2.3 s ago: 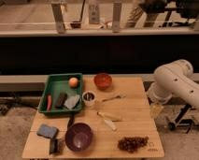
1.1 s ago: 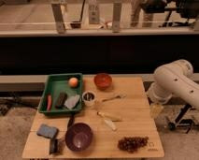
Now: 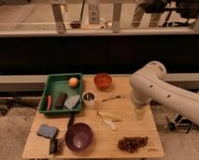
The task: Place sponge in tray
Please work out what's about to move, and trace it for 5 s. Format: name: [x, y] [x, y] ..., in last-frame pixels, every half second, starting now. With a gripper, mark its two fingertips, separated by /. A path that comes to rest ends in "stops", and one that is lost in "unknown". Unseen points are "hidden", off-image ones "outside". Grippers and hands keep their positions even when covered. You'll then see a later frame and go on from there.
robot's right gripper: [141, 116]/[132, 93] [133, 117]/[123, 95] [125, 118]/[113, 96] [117, 117]/[104, 96] [110, 117]/[95, 97] [103, 116]/[88, 97] [98, 115]/[81, 98] [94, 114]/[76, 99] [89, 117]/[71, 102] [86, 119]/[67, 105] [85, 116]/[65, 103]

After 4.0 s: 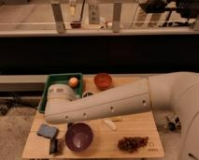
robot's right gripper: [89, 117]/[71, 102] [86, 119]/[67, 105] [85, 116]/[65, 103] [82, 115]/[61, 103] [79, 111]/[61, 103] [77, 110]/[57, 101] [77, 108]/[56, 101] [76, 108]/[55, 100] [74, 107]/[54, 100] [74, 106]/[53, 100] [72, 106]/[51, 101]

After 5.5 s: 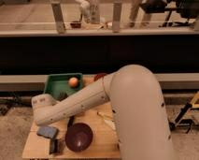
robot's right gripper: [69, 106]/[47, 105] [66, 108]/[44, 109] [64, 109]/[42, 113] [61, 112]/[39, 120] [59, 115]/[38, 124] [57, 118]/[36, 131] [54, 121]/[35, 138] [52, 122]/[35, 141] [52, 121]/[36, 141] [52, 122]/[37, 142] [52, 123]/[38, 141]

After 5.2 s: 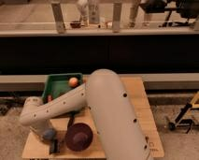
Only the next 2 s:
blue sponge: [47, 133] [45, 130] [43, 127] [39, 118] [36, 99]
robot's right gripper: [51, 125]/[39, 140] [47, 128]/[41, 135] [46, 124]/[39, 131] [40, 113]/[32, 121] [40, 93]/[31, 101]

